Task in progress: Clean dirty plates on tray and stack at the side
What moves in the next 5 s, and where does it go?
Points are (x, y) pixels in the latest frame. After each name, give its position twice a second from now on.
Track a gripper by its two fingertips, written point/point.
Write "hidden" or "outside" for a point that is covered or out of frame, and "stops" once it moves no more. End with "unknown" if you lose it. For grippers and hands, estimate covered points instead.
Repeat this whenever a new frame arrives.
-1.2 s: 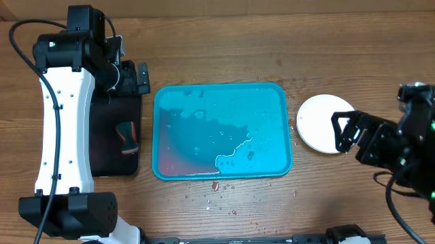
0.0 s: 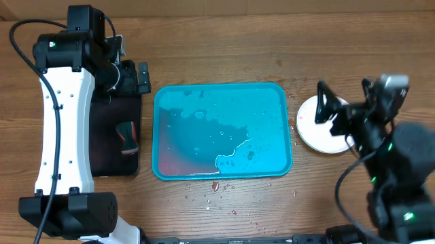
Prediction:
robot's left gripper: (113, 94)/(149, 87) (113, 94)/(149, 87) (113, 94)/(149, 87) (113, 94)/(149, 87) (113, 94)/(149, 87) (101, 97)/(146, 94) (70, 144)/(126, 145) (67, 124)/(125, 130) (103, 130)/(149, 136) (123, 139)/(161, 144) (125, 141)/(162, 146)
robot's right gripper: (313, 89)/(356, 84) (304, 131)/(341, 123) (300, 142)/(336, 134) stops

